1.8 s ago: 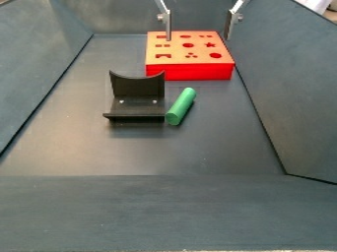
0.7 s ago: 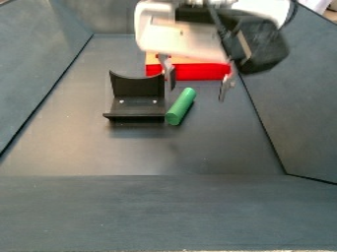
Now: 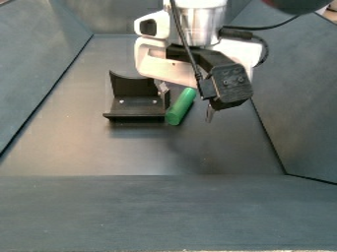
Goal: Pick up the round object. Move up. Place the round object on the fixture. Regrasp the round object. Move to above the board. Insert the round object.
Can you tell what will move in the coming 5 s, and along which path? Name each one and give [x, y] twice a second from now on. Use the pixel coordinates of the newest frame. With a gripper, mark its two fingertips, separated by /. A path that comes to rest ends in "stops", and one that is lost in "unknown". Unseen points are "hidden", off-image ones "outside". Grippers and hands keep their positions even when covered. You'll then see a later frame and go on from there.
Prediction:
green cylinder: [181, 106] [181, 106] [181, 106] [190, 109] [192, 110] [193, 97] [193, 84] [194, 64] [191, 34] [176, 9] [156, 0]
gripper: [168, 108]/[206, 119] [168, 112]/[204, 122] [169, 113]/[204, 123] [179, 116]/[195, 121] [181, 117]/[197, 121] [178, 112]/[194, 117] [180, 92]/[198, 97] [180, 71]/[199, 76] [183, 42]/[205, 46] [158, 4]/[180, 7] outside

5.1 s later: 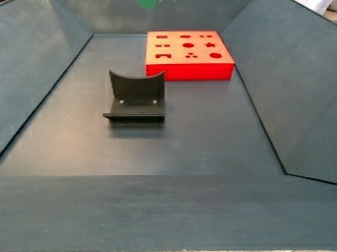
green cylinder: [152, 0] [137, 17] [135, 19] [136, 35] hidden hidden [135, 89] stops
gripper: outside [125, 27]/[146, 29] [123, 32]/[145, 32] [125, 42]/[146, 42] [129, 75]/[147, 74] [128, 99]/[145, 99] [116, 98]/[154, 97] [110, 75]/[152, 74] [106, 46]/[151, 45] [110, 10]/[154, 7] [110, 10]/[154, 6]

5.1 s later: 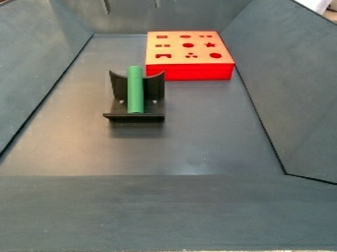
green cylinder: [135, 89] [135, 89] [135, 89] [135, 89] [135, 89] [135, 89] [135, 89] [135, 89] [137, 89] [125, 69] [113, 38]
gripper: [110, 11]/[154, 6] [110, 12]/[154, 7] [110, 9]/[156, 6] [109, 7]/[157, 5] [111, 12]/[158, 9] [117, 49]/[160, 46] [119, 73]/[159, 71] [119, 85]/[157, 83] [130, 84]/[147, 83] [117, 64]/[136, 63] [104, 33]/[126, 32]

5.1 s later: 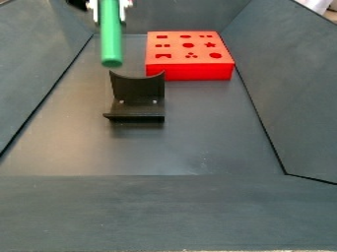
green cylinder: [111, 32] [99, 5] [121, 0] hidden hidden hidden hidden hidden hidden hidden hidden
gripper: [101, 26]/[124, 25] outside outside outside outside outside outside outside outside outside outside

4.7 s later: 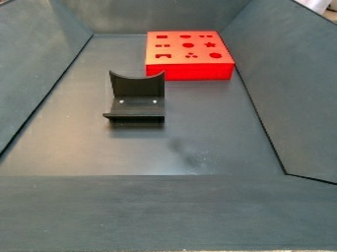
green cylinder: hidden hidden hidden hidden [183, 12] [184, 17] [186, 19] [187, 21] [188, 23] [188, 26] [189, 27]
gripper: outside outside outside outside [175, 4]/[189, 3] [176, 11]/[190, 9] [178, 13]/[191, 12] [180, 16]/[193, 15] [180, 17]/[193, 16] [181, 21]/[194, 20] [181, 22]/[194, 20]

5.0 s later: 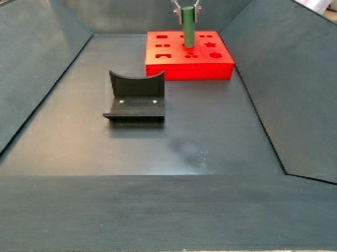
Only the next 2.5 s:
green cylinder: [189, 27] [189, 27] [189, 27] [189, 33] [187, 37] [187, 43]
gripper: [181, 22]/[194, 20] [181, 22]/[194, 21] [181, 22]/[194, 21] [181, 27]/[194, 26] [180, 32]/[193, 31] [180, 37]/[193, 37]

